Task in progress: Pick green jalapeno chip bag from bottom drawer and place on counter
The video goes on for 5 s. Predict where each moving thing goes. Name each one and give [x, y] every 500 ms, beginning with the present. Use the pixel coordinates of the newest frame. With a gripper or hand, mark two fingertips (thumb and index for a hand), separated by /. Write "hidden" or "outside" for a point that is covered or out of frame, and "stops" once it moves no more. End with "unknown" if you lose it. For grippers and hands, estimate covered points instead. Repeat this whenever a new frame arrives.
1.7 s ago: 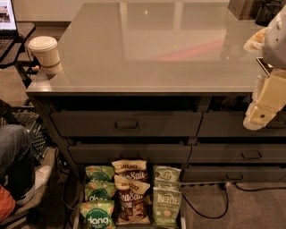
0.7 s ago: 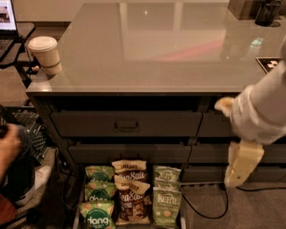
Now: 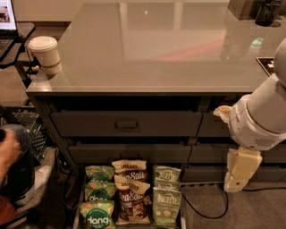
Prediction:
robot gripper with cream fingers: [228, 189]/[214, 113] [215, 202]/[200, 129] [203, 209]/[189, 142] [195, 213]/[183, 150] [192, 213]/[184, 153] [186, 212]/[181, 163] [185, 212]/[180, 167] [187, 214]/[183, 171] [195, 220]/[190, 180] [195, 222]/[191, 182] [193, 222]/[191, 184]
human hand: [7, 130]/[2, 133] [23, 125]/[17, 129] [17, 127]/[12, 131] [19, 130]/[13, 134] [36, 128]/[28, 133] outside outside outside outside outside outside

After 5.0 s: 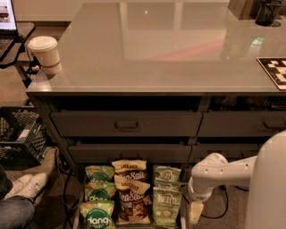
green Kettle jalapeno chip bag: [167, 207] [167, 207] [167, 207] [167, 207] [167, 207] [166, 207] [166, 209] [166, 211] stops
robot gripper with cream fingers: [193, 222]/[191, 184] [186, 224]/[185, 187] [182, 224]/[181, 188] [178, 223]/[178, 188] [176, 221]/[176, 188] [173, 217]/[173, 189] [172, 213]/[172, 193] [172, 208]/[172, 199] [172, 205]/[172, 202] stops

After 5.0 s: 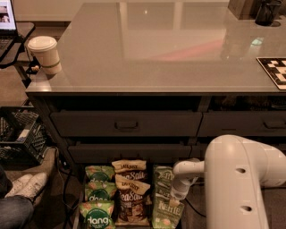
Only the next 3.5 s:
green Kettle jalapeno chip bag: [168, 213] [169, 211] [169, 209] [170, 207] [172, 205] [174, 203] [177, 200] [179, 196]
robot gripper with cream fingers: [173, 206]/[173, 204] [175, 206]/[175, 203] [176, 206]/[176, 203] [178, 206]/[178, 201] [180, 204]/[179, 199] [182, 201]/[181, 197] [184, 199]/[182, 194] [186, 195]/[184, 191]

